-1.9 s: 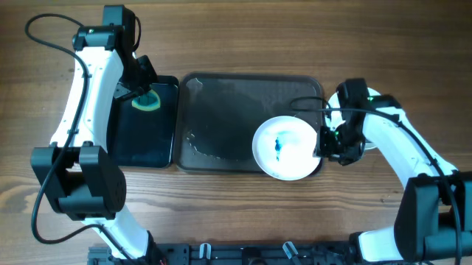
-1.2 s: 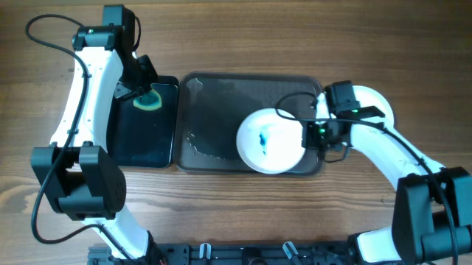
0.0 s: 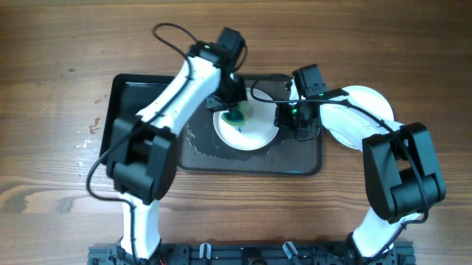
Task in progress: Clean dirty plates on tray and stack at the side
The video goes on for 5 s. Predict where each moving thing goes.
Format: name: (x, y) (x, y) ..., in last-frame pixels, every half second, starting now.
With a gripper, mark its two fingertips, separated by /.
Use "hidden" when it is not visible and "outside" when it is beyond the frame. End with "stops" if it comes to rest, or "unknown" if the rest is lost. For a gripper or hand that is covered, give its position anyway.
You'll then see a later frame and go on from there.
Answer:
white plate with blue stain: (246, 119) (249, 119) (251, 118) (247, 119) (247, 117) (246, 117) (245, 116) (244, 115) (253, 107) (266, 98) (271, 94)
green and yellow sponge: (234, 114) (240, 118) (247, 122) (230, 124) (242, 122) (240, 123) (231, 116) (222, 107) (211, 103) (201, 99) (193, 98)
robot's left gripper: (234, 108)/(234, 107) (242, 120)/(243, 120) (250, 118)/(250, 118) (220, 120)/(220, 120) (249, 116)/(249, 116) (227, 119)/(227, 119) (253, 114)/(253, 114) (214, 108)/(214, 108) (194, 90)/(194, 90) stops
robot's right gripper: (277, 122)/(278, 122) (279, 122)/(279, 122) (281, 121)/(282, 121) (275, 126)/(276, 126) (277, 124)/(277, 124) (275, 125)/(275, 126) (276, 124)/(276, 125) (273, 125)/(273, 125) (292, 124)/(292, 124) (313, 109)/(314, 109) (317, 97)/(317, 97)

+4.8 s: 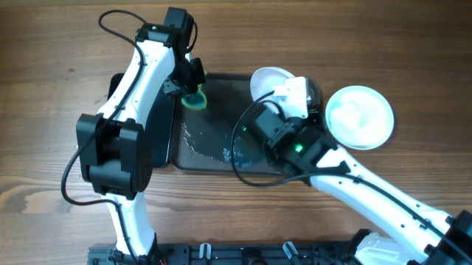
white plate with blue stain: (274, 93) (267, 95) (269, 96) (314, 92) (335, 103) (355, 114) (359, 116) stops
green and yellow sponge: (195, 97) (192, 100) (148, 107) (129, 117) (134, 127) (140, 138) stops
robot's left gripper: (193, 91)/(193, 91) (193, 91)/(193, 91) (148, 100)/(148, 100) (124, 114)/(124, 114) (125, 117)/(125, 117) (134, 134)/(141, 132) (106, 111)/(143, 96) (100, 107)/(138, 91) stops
robot's right gripper: (313, 102)/(313, 102) (319, 95)/(319, 95) (298, 104)/(298, 104) (395, 118)/(395, 118) (378, 135)/(386, 143) (350, 102)/(376, 115) (351, 99)/(387, 113) (357, 106)/(395, 119) (353, 106)/(398, 105) (328, 139)/(367, 130) (325, 141)/(362, 132)

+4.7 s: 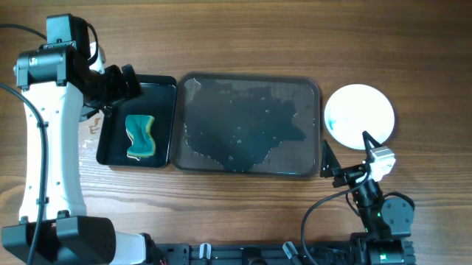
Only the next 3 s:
robot's left gripper: (100, 108)/(138, 91) (100, 108)/(138, 91) (96, 68)/(138, 54) (115, 124)/(155, 122) (121, 141)/(159, 138) stops

